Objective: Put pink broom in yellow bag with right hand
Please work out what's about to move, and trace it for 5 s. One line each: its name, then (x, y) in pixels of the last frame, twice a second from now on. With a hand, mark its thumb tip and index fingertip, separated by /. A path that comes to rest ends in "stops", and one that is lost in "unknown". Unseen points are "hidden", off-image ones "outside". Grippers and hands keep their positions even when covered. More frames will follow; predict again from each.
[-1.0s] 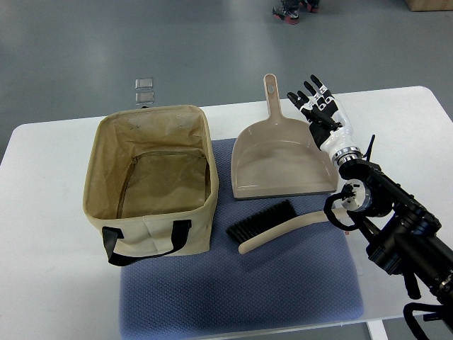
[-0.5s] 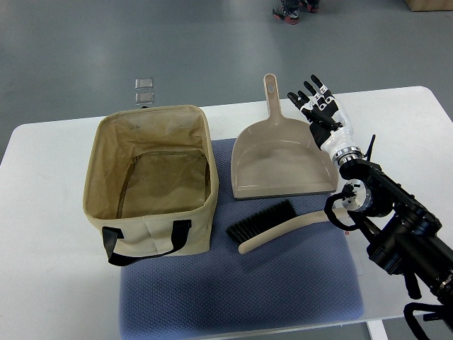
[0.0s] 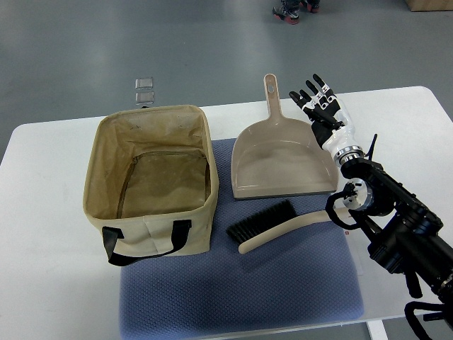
pink hand broom with black bristles: (292, 224) (292, 224) (292, 224) (292, 224) (292, 224) (292, 224) (292, 224) (292, 224) (292, 225) (292, 226) (299, 214)
white and black robot right hand: (305, 109)/(291, 93) (313, 107)/(298, 93) (307, 140)/(298, 98) (326, 185)/(287, 142) (324, 215)/(277, 174) (317, 237)/(273, 195) (318, 238)/(279, 195) (318, 236)/(287, 202) (313, 232)/(291, 207) (308, 229)/(294, 212) (311, 215)/(300, 202)

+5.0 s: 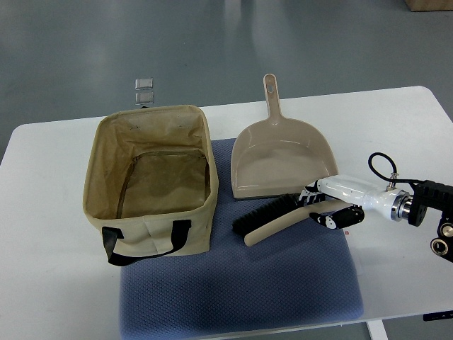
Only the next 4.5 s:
pink hand broom with black bristles: (299, 215) (326, 168) (343, 97) (313, 30) (168, 105) (131, 176) (172, 178) (177, 181) stops
white and black robot right hand: (311, 215)/(299, 203) (338, 170)/(328, 156) (360, 95)/(350, 82) (332, 28)/(321, 13) (192, 94)/(178, 82) (152, 158)/(136, 146) (179, 151)/(145, 122) (242, 74)/(234, 26) (299, 65)/(293, 26) (351, 75)/(340, 52)

